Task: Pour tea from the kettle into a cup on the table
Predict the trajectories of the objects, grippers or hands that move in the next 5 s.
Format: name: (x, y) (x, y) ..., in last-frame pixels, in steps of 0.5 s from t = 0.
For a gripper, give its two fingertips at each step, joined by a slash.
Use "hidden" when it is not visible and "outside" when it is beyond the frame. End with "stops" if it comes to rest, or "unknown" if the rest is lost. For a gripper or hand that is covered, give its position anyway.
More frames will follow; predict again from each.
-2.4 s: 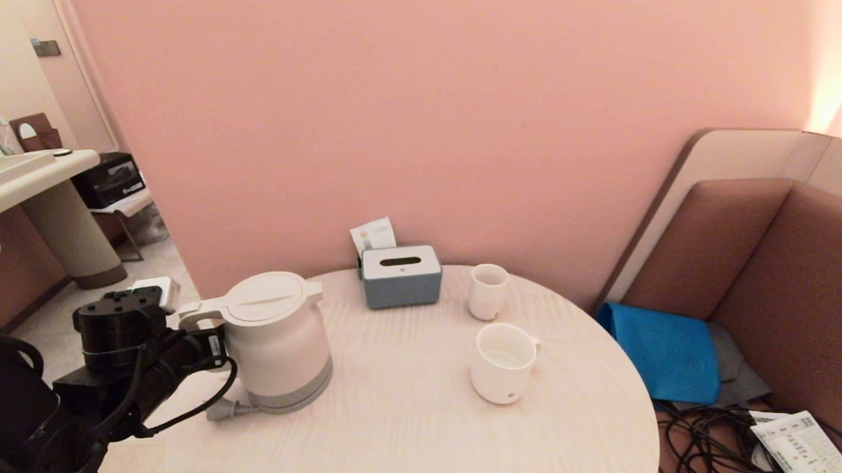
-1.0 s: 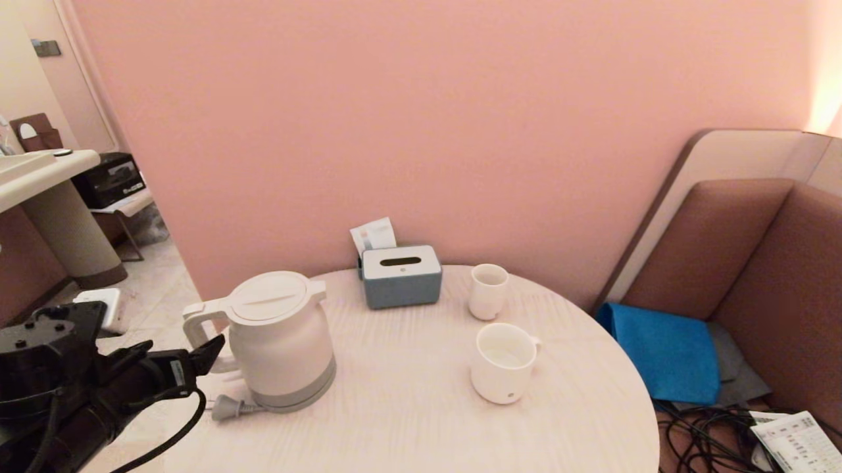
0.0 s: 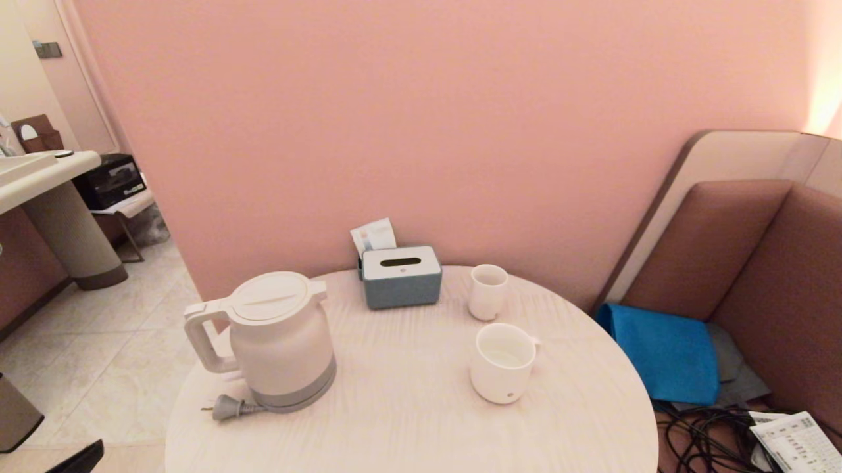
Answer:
robot's left gripper: outside/(107, 425) outside outside outside outside outside outside stops
robot's right gripper: outside outside outside outside outside outside outside outside outside outside (703, 409)/(704, 409)

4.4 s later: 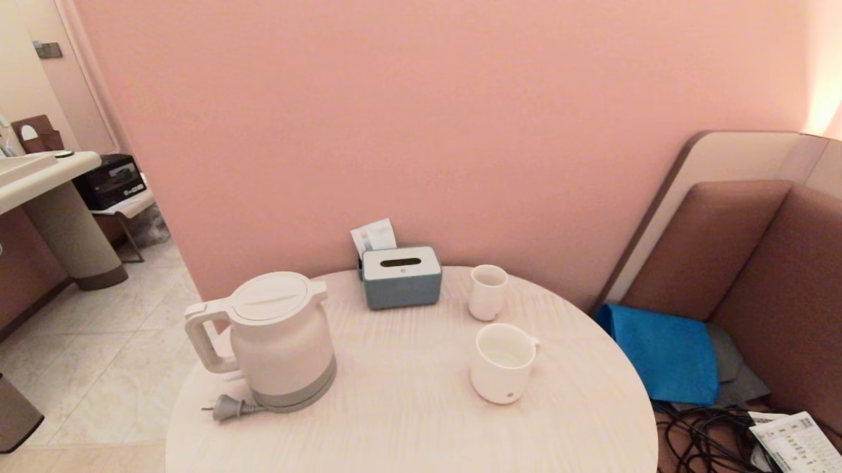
robot's right gripper: outside (728, 397)/(730, 397) (635, 385)/(636, 385) (582, 374)/(583, 373) (552, 365)/(570, 361) (544, 365)/(580, 358) (540, 351)/(582, 342) (537, 360)/(581, 351) (532, 351)/(577, 342) (528, 342)/(573, 334) (523, 339)/(568, 331)

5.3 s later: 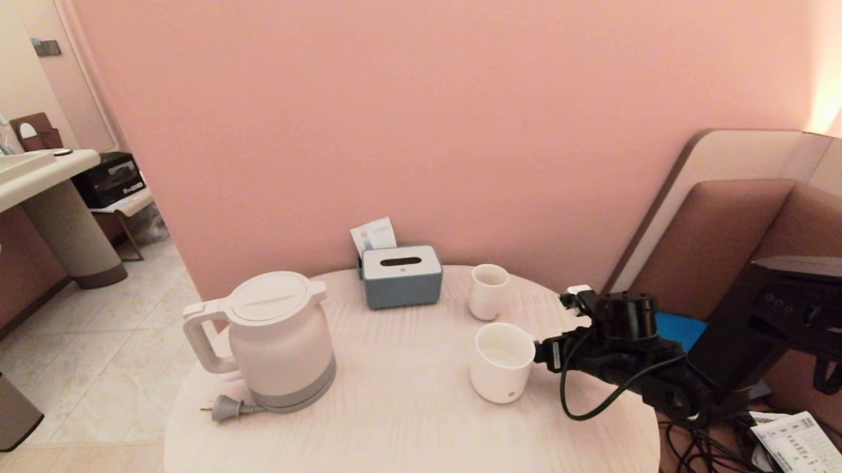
white mug with handle: (504, 363) (501, 361) (499, 361) (496, 361) (495, 362) (499, 358) (507, 353) (527, 343) (549, 308) (559, 275) (551, 266)
robot's right gripper: (521, 338)/(566, 330) (519, 338)/(563, 329) (517, 339)/(562, 330) (514, 336)/(559, 326) (515, 338)/(556, 329) (535, 332)/(537, 332) (538, 336)/(540, 336) (559, 319)/(561, 319) (583, 294)/(585, 294) (597, 250)/(599, 250) (591, 237)/(594, 236)

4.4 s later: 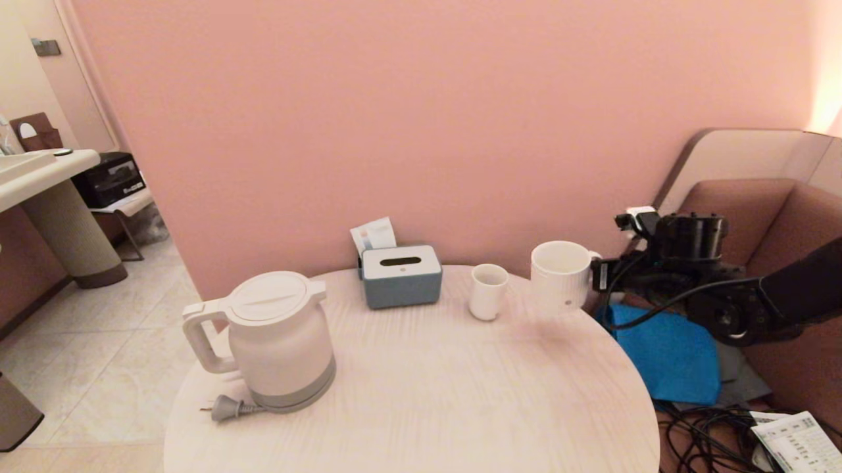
white mug with handle: (560, 277) (552, 268) (544, 259) (540, 254) (537, 250) (533, 247) (525, 245) (518, 243) (520, 244) (529, 246) (527, 247)
robot's right gripper: (596, 257)/(598, 257) (593, 238)/(595, 237) (580, 232)/(582, 231) (573, 227)/(575, 227) (570, 223)/(572, 222) (563, 214)/(564, 212) (554, 205)/(555, 204) (546, 206)/(548, 205) (547, 207)/(549, 206) stops

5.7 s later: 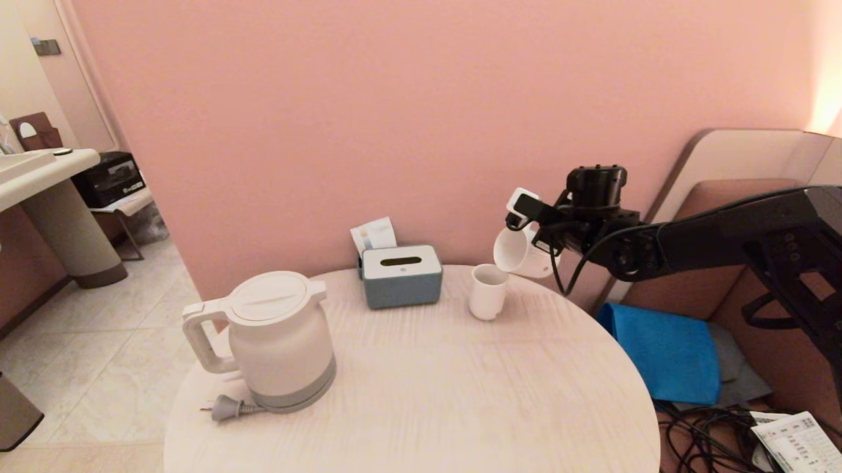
robot's right gripper: (547, 209)/(548, 207) (547, 206)/(548, 204) (548, 199)/(549, 198) (542, 196)/(543, 194) (539, 196)/(540, 194) (536, 197)/(537, 195) (535, 196)/(535, 194) (534, 197)/(535, 195) (534, 198)/(535, 196) (536, 202)/(537, 200) (551, 205)/(552, 204)

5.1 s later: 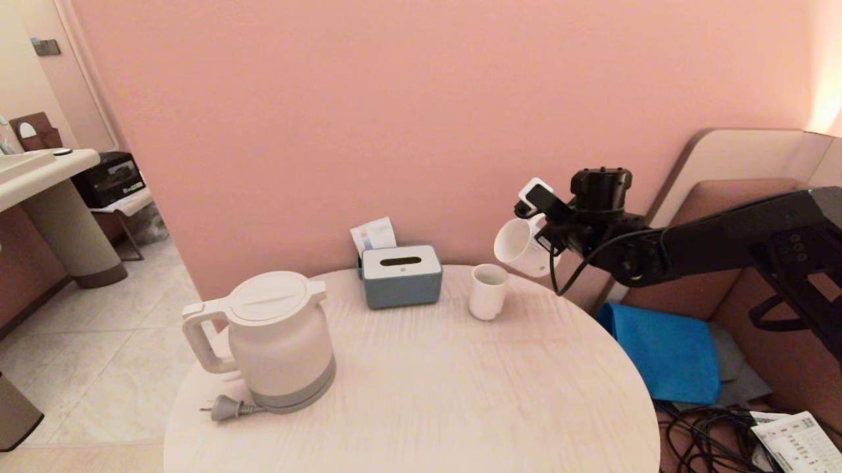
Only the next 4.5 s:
white mug with handle: (525, 247) (523, 245) (532, 246) (541, 257) (534, 300) (528, 343) (524, 361) (522, 368) stops
robot's right gripper: (553, 209)/(555, 208) (559, 221)/(562, 220) (572, 229)/(574, 228) (584, 239)/(586, 239) (593, 276)/(596, 276) (570, 325)/(572, 324) (563, 348)/(565, 347) (561, 354)/(563, 354) stops

